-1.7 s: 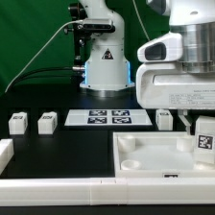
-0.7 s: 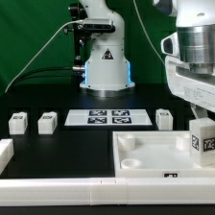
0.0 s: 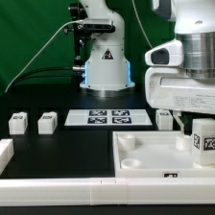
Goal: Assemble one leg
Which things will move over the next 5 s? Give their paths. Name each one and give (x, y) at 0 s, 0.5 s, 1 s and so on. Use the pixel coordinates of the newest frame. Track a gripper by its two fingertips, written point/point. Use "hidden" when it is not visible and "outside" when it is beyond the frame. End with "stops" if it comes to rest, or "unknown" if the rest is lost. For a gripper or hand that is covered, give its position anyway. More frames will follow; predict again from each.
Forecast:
robot gripper: (188, 136)/(213, 143) (187, 141)/(213, 136) (191, 143)/(213, 133) (196, 142)/(213, 135) (194, 140)/(213, 137) (194, 137)/(213, 144) (195, 133)/(213, 150) (189, 135)/(213, 147) (183, 141)/(213, 140) (184, 146)/(213, 134) (191, 146)/(212, 135)

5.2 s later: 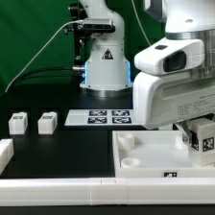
robot gripper: (195, 145)/(210, 137) (191, 141)/(213, 140) (189, 138)/(213, 146) (194, 135)/(209, 150) (191, 135)/(212, 151) (184, 138)/(213, 146) (181, 144)/(213, 138) (182, 148)/(213, 135) (191, 147)/(210, 138) (191, 145)/(211, 141) (190, 142)/(213, 144)

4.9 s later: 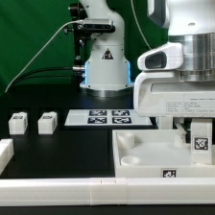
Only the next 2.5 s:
white square tabletop: (165, 154) (164, 153) (164, 151) (162, 149) (162, 151) (162, 152)
robot gripper: (189, 143)/(213, 143) (193, 139)/(210, 146) (198, 135)/(206, 149) (200, 135)/(204, 150) (195, 133)/(209, 150) (189, 132)/(213, 150)

